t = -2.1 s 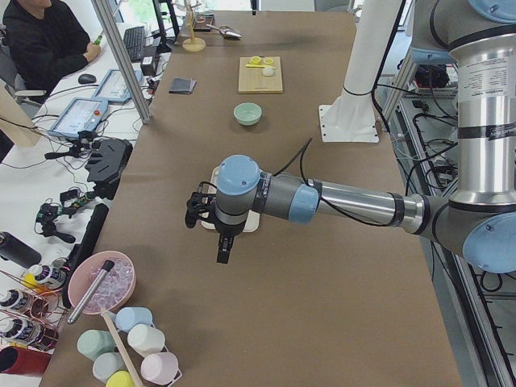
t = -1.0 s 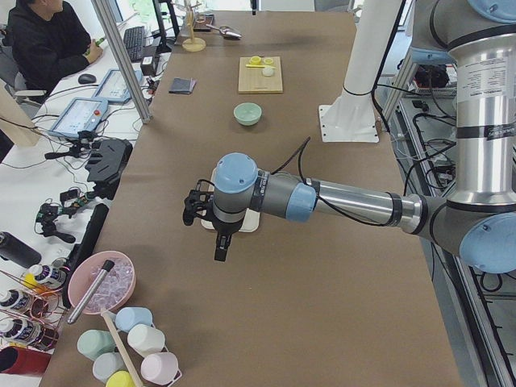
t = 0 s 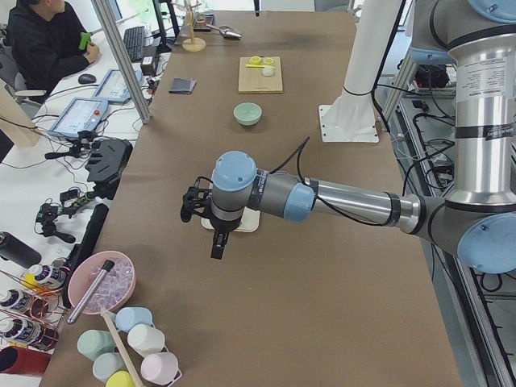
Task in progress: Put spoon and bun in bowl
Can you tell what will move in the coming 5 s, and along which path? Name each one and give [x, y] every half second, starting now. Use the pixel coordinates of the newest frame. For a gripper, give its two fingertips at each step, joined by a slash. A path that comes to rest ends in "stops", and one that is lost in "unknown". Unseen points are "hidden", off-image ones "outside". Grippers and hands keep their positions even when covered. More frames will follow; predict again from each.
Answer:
left gripper: [216, 259]/[218, 255] [216, 260]/[217, 256] [213, 258]/[214, 254] [206, 247]/[208, 243] [210, 220]/[211, 216] [213, 193]/[214, 190] [217, 175]/[218, 171] [221, 173]/[222, 170] [224, 173]/[225, 170] stops
right gripper: [257, 16]/[257, 15] [258, 16]/[258, 15] [258, 16]/[258, 15] [257, 16]/[257, 15] [253, 18]/[253, 16] [249, 19]/[249, 18] [246, 21]/[246, 20] [245, 24]/[245, 23] [243, 28]/[243, 26] [242, 30]/[242, 29] [241, 32]/[241, 30]

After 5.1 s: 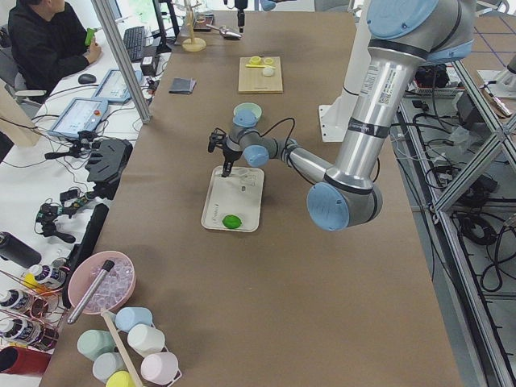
white spoon: [234, 173] [234, 173] [233, 169] [229, 153] [225, 137] [223, 125] [222, 118] [221, 113] [221, 113] [226, 110] [230, 108]
left gripper: [225, 177]/[226, 174] [226, 177]/[227, 174] [225, 172]/[226, 169] [221, 156]/[221, 153] [217, 140]/[217, 138] [214, 128]/[214, 126] [213, 122]/[213, 119] [212, 117]/[213, 114] [213, 117]/[213, 114] [218, 114]/[218, 111] [223, 112]/[223, 109]
right gripper: [241, 32]/[241, 31] [242, 33]/[242, 32] [243, 37]/[243, 35] [245, 46]/[245, 44] [247, 55]/[247, 53] [252, 62]/[252, 60] [261, 68]/[261, 65] [268, 73]/[268, 69] [269, 74]/[269, 70] [266, 71]/[266, 67] [262, 68]/[262, 65]

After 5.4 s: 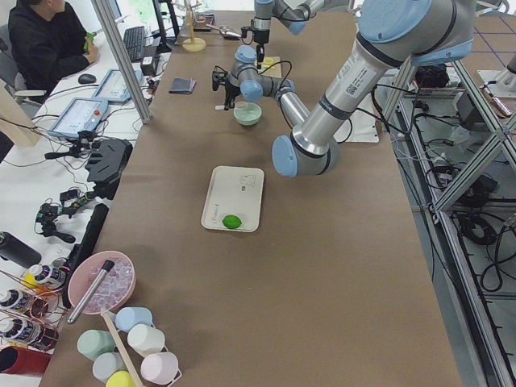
white bun: [260, 65] hidden hidden hidden hidden hidden hidden [249, 111] stops
left gripper: [227, 110]/[227, 107] [224, 113]/[225, 109] [222, 115]/[223, 112] [217, 122]/[218, 119] [208, 137]/[209, 133] [200, 149]/[202, 145] [198, 150]/[199, 147] [195, 151]/[197, 148] [194, 184]/[196, 180] [193, 219]/[195, 216] [192, 255]/[194, 251]
right gripper: [260, 66]/[260, 63] [253, 68]/[253, 65] [247, 71]/[247, 67] [245, 78]/[245, 74] [247, 91]/[247, 88] [249, 99]/[249, 96] [248, 84]/[248, 81] [248, 68]/[248, 66] [250, 52]/[250, 49] [252, 35]/[252, 33] [254, 18]/[254, 16]

